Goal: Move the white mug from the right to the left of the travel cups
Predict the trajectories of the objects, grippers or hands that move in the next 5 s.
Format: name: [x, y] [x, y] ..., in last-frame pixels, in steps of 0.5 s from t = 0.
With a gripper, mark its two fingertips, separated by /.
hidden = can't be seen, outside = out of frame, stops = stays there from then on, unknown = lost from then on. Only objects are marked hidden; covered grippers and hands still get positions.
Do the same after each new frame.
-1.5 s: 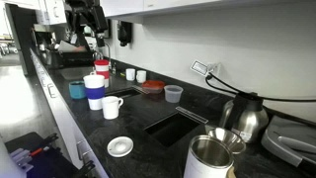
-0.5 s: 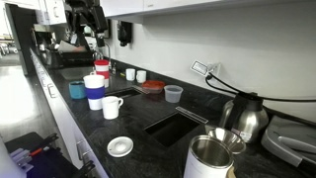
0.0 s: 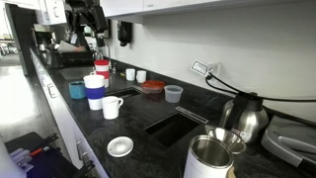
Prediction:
gripper: [102, 46]/[85, 45] [102, 46]/[85, 45] [102, 46]/[85, 45] [102, 46]/[85, 45] [102, 46]/[85, 45] [107, 49]/[91, 50] [112, 53]/[96, 53] [112, 54]/[96, 55] [116, 67]/[102, 67] [117, 81]/[104, 79] [116, 93]/[104, 89]

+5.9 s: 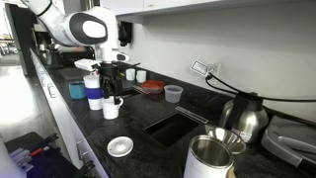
white mug: [112, 107] [112, 107] [115, 107] [118, 99] [123, 71] [126, 45] [102, 39] [95, 38] [80, 42] [72, 52] [67, 65]
gripper: [117, 104]/[107, 99] [118, 104]/[113, 101] [116, 106]/[116, 105] [120, 97]/[120, 96] [129, 71]/[129, 71] [129, 39]/[129, 40] [104, 31]/[104, 31] [99, 35]/[99, 35] [86, 37]/[86, 37] [77, 49]/[76, 49] [73, 62]/[72, 62]

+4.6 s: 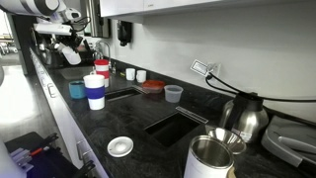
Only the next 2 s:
white mug: [71, 54] [66, 68] [65, 78] [72, 83] [73, 84]
gripper: [77, 52]/[77, 52] [72, 64]/[72, 64] [71, 74]/[71, 74] [78, 76]/[76, 76] [89, 65]/[80, 67]

